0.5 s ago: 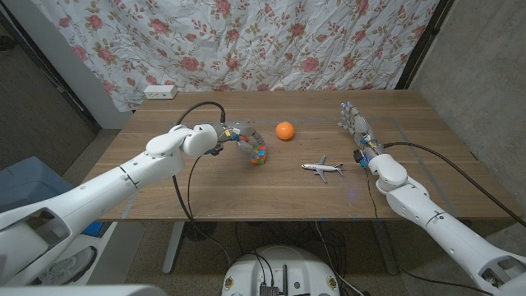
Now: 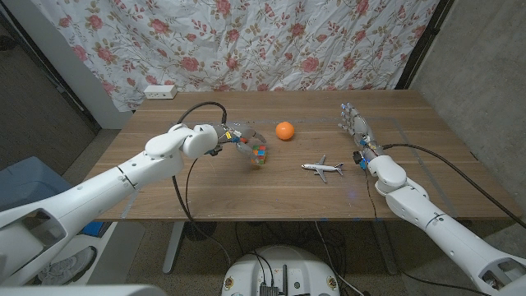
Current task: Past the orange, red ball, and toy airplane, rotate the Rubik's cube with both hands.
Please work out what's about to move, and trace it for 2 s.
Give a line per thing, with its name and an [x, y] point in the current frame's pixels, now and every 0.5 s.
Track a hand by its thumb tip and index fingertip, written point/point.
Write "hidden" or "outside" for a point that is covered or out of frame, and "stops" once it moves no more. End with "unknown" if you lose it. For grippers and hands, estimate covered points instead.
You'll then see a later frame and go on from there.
left robot hand: [254, 158]/[265, 143] [253, 159]/[265, 137] [253, 150]/[258, 130] [252, 141]/[251, 123] [251, 132]/[245, 115]

